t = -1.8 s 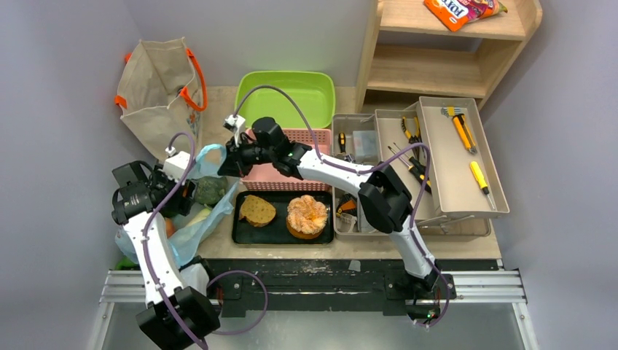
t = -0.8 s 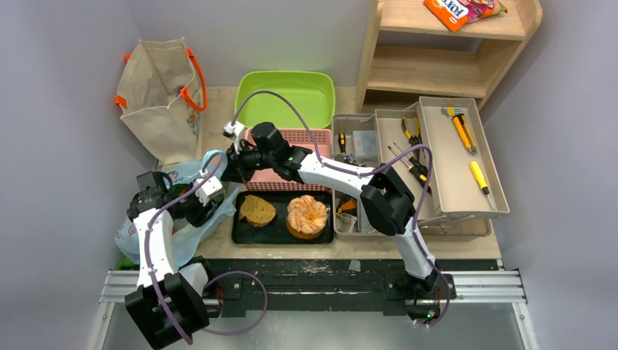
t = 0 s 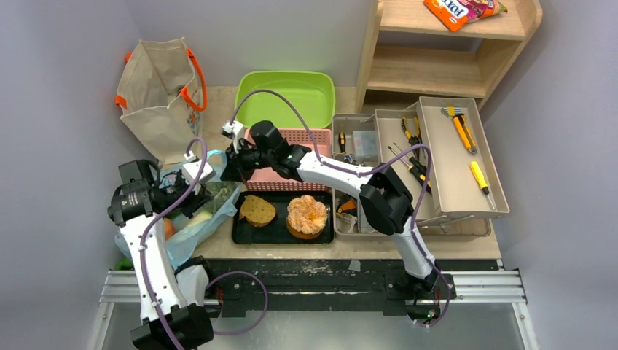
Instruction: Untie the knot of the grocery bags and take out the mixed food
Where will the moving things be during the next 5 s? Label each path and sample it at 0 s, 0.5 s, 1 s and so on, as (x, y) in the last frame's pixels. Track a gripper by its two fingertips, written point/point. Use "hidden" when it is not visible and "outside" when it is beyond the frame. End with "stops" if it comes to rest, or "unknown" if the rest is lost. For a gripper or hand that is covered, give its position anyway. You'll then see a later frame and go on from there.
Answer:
round green melon: (215, 191) (211, 186) (191, 131) (210, 92) (232, 71) (261, 81) (291, 91) (288, 100) stops
bok choy: hidden (168, 210) (160, 207) hidden hidden hidden hidden hidden (174, 200) (177, 202) (187, 206)
orange-green mango: hidden (178, 204) (178, 204) (178, 204) (178, 204) hidden hidden hidden (181, 202) (185, 205) (189, 210)
robot's left gripper: (213, 196)/(213, 196) (202, 176)/(202, 176) (177, 108)/(177, 108) (176, 44)/(176, 44) (232, 46)/(232, 46) (220, 41)/(239, 45) (184, 149)/(192, 156) (186, 204)/(195, 209) (155, 194)/(175, 205) (156, 195)/(169, 203) (185, 204)/(186, 204)
robot's right gripper: (222, 178)/(222, 178) (221, 175)/(221, 175) (227, 184)/(227, 184) (229, 184)/(229, 184) (230, 182)/(230, 182) (231, 181)/(231, 181) (213, 160)/(213, 160) (203, 169)/(203, 169) stops

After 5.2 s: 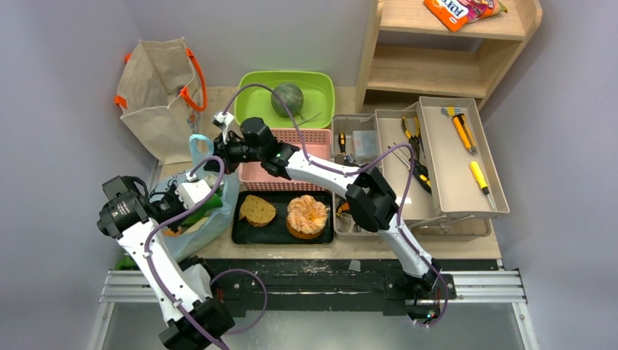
light blue plastic grocery bag: (180, 211) (184, 212) (185, 213) (183, 215) (180, 217) (179, 218) (183, 212) (183, 209) (183, 212) (185, 205) (187, 201)
bok choy: (195, 210) (197, 163) (188, 99) (213, 96) (255, 119) (286, 150) (298, 154) stops
grey-white oyster mushroom cluster: hidden hidden (206, 193) hidden hidden hidden (208, 195) (212, 187) (212, 193) (213, 180) (212, 180)
robot's left gripper: (196, 208)/(196, 209) (195, 167)/(195, 168) (162, 87)/(163, 87) (212, 76)/(213, 77) (266, 114)/(266, 115) (280, 120)/(283, 138) (189, 87)/(208, 106) (205, 184)/(215, 193) (203, 198)/(205, 200) (197, 188)/(209, 199) (204, 178)/(216, 195)
robot's right gripper: (204, 167)/(204, 167) (215, 177)/(215, 177) (222, 183)/(222, 183) (220, 185)/(220, 185) (219, 191)/(219, 191) (219, 194)/(219, 194) (213, 180)/(213, 180) (210, 168)/(210, 168) (222, 176)/(222, 176) (218, 156)/(218, 156) (219, 158)/(219, 158)

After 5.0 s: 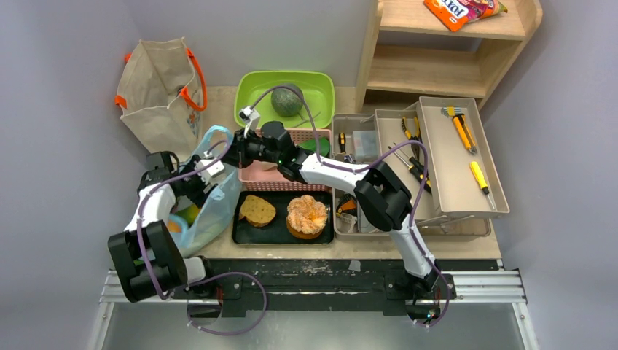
light blue plastic grocery bag: (187, 201) (189, 201) (189, 202) (188, 207) (188, 212) (184, 215) (184, 215) (186, 213) stops
grey-white oyster mushroom cluster: (212, 180) (211, 188) (210, 190) (202, 157) (188, 98) (239, 112) (262, 143) stops
robot's left gripper: (204, 178)/(216, 195) (212, 175)/(217, 195) (210, 184)/(210, 185) (199, 184)/(200, 186) (181, 92)/(183, 93) (242, 110)/(244, 111) (234, 107)/(253, 121) (175, 148)/(191, 162) (185, 207)/(192, 214) (176, 227)/(188, 237) (188, 219)/(196, 226)
robot's right gripper: (219, 158)/(219, 158) (221, 163)/(221, 163) (222, 161)/(222, 161) (224, 161)/(224, 161) (228, 184)/(228, 184) (223, 186)/(223, 186) (223, 185)/(223, 185) (219, 166)/(219, 166) (210, 166)/(210, 166) (213, 170)/(213, 170) (214, 170)/(214, 170)

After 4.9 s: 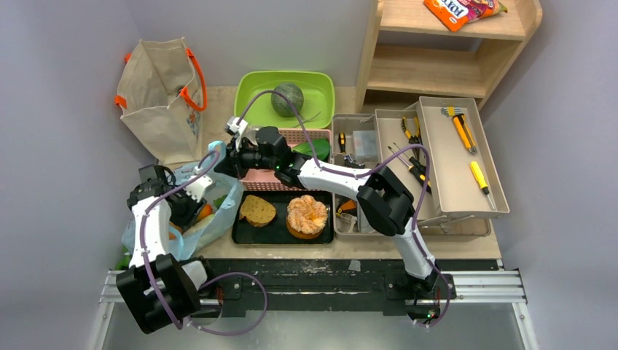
white radish with green leaves: (198, 224) (201, 222) (201, 222) (201, 221) (201, 219) (203, 193) (192, 111) (213, 56) (278, 108) (291, 158) (292, 173)
orange-green mango: (197, 213) (197, 215) (198, 215) (200, 216) (198, 215) hidden hidden (190, 202) (194, 204) stops
orange-pink peach: (173, 230) (177, 229) (177, 228) (175, 225) (174, 223) hidden hidden (176, 211) hidden hidden hidden
robot's left gripper: (187, 218)/(194, 224) (191, 224)/(205, 236) (197, 211)/(208, 224) (206, 226)/(218, 242) (200, 225)/(210, 237) (195, 193)/(208, 207) (180, 126)/(199, 138) (205, 64)/(220, 77) (271, 112)/(275, 128) (268, 108)/(275, 132) (204, 126)/(209, 132)
robot's right gripper: (214, 170)/(214, 170) (216, 172)/(216, 172) (216, 171)/(216, 171) (218, 169)/(218, 169) (219, 169)/(219, 169) (222, 168)/(222, 168) (225, 172)/(225, 172) (227, 178)/(227, 178) (223, 188)/(223, 188) (223, 187)/(223, 187) (220, 183)/(220, 183)

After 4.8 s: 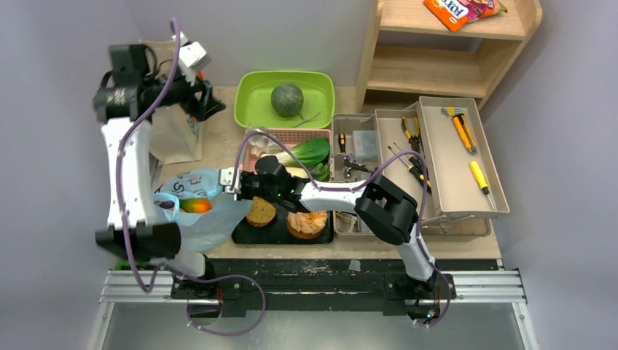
light blue plastic grocery bag: (190, 214) (187, 213) (184, 209) (188, 200) (191, 199) (189, 203) (186, 204) (186, 204) (183, 206) stops
orange-green mango: (195, 205) hidden (192, 203) (193, 199) (195, 196) (196, 198) (195, 198) (196, 198) (199, 196) (206, 191) (216, 118)
orange-pink peach: hidden (174, 221) (176, 218) (174, 207) (177, 190) hidden hidden hidden hidden hidden (187, 197)
robot's left gripper: (214, 90)/(227, 106) (211, 195)/(211, 195) (197, 240)/(199, 242) (178, 222)/(182, 226) (159, 174)/(172, 183) (185, 206)/(201, 218) (192, 192)/(209, 206) (189, 189)/(205, 203) (194, 201)/(204, 211) (203, 204)/(210, 220) (203, 124)/(215, 139)
robot's right gripper: (223, 187)/(223, 187) (211, 172)/(211, 172) (212, 172)/(212, 172) (217, 171)/(217, 171) (222, 163)/(222, 163) (216, 195)/(216, 195) (217, 191)/(217, 191) (218, 188)/(218, 188) (219, 187)/(219, 187) stops

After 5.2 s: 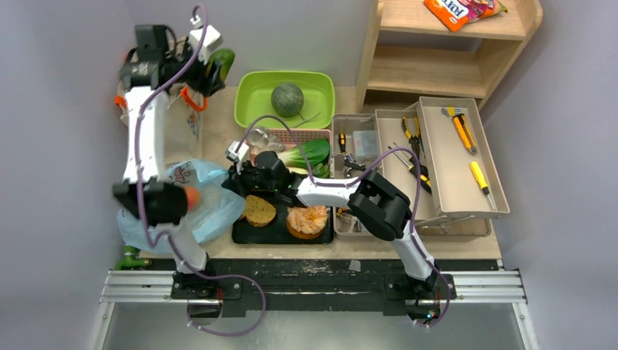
orange-green mango: (219, 68) (248, 88) (259, 91) stops
orange-pink peach: (187, 197) (184, 197) (186, 197) (189, 199) (189, 194) (190, 194) (196, 196) (205, 159) (232, 68) (257, 106) (258, 104)
robot's left gripper: (212, 73)/(224, 84) (237, 79)/(254, 92) (165, 72)/(189, 81) (185, 175)/(199, 188) (171, 186)/(193, 203) (174, 188)/(194, 205) (186, 195)/(200, 210) (195, 147)/(213, 168) (224, 66)/(241, 76) (230, 67)/(251, 79) (166, 105)/(182, 115)

